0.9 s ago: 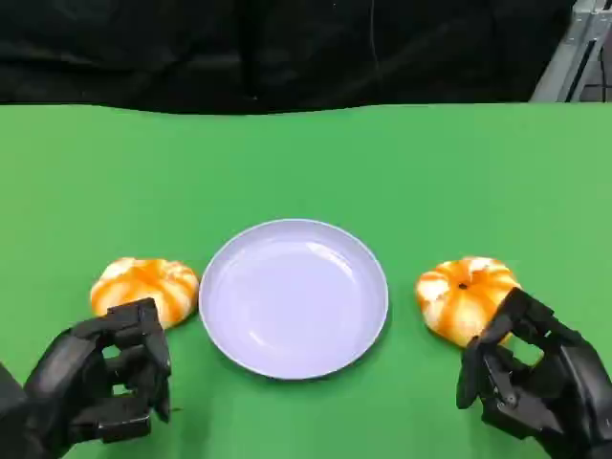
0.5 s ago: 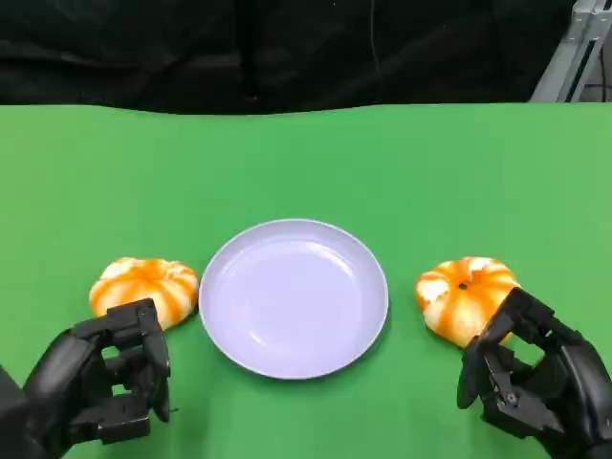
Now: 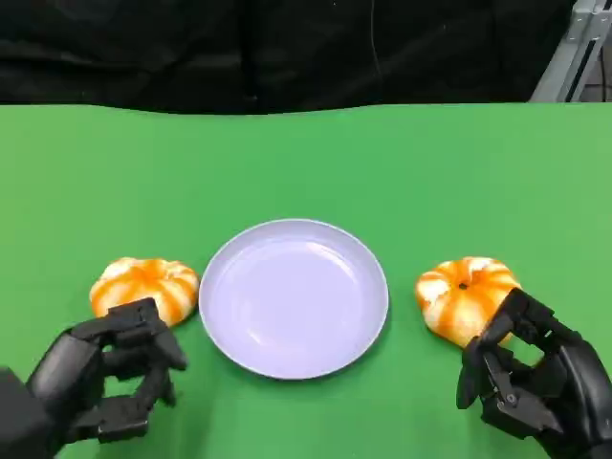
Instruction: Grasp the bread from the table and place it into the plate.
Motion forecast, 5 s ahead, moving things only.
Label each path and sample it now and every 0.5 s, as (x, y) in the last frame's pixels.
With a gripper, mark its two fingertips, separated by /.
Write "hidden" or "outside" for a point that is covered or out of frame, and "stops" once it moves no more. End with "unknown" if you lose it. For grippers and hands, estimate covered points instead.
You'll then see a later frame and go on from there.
orange and white bread: (145, 299) (145, 299) (145, 299) (146, 299) (150, 299) (153, 299) (152, 289) (158, 270) (201, 275) (245, 279) (280, 279)
left black three-fingered gripper: (159, 371)/(184, 364) (161, 396)/(171, 277) (151, 365)/(155, 267) (146, 338)/(144, 259) (159, 333)/(156, 260) (168, 327)/(162, 263) (167, 313)/(159, 258) (170, 297)/(162, 242) (209, 302)/(206, 245) (248, 307)/(250, 248) (279, 310)/(287, 249)

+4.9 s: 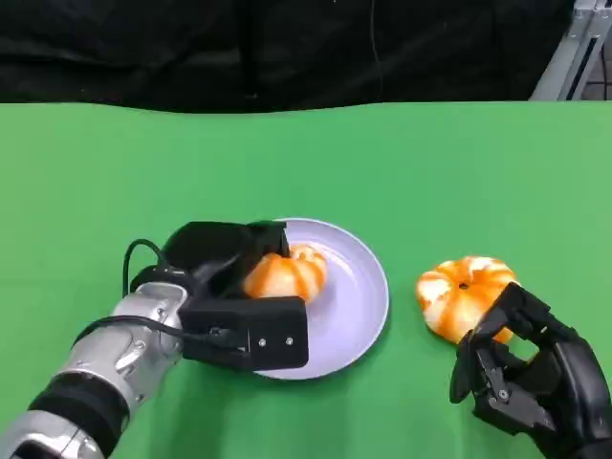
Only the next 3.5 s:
orange and white bread: (279, 282) (281, 267) (283, 251) (297, 243) (309, 241) stops
left black three-fingered gripper: (279, 311)/(286, 251) (279, 309)/(290, 244) (278, 307)/(294, 237) (282, 296)/(300, 241) (271, 284)/(295, 251) (234, 277)/(271, 259) (187, 309)/(217, 304) (149, 363)/(156, 363)

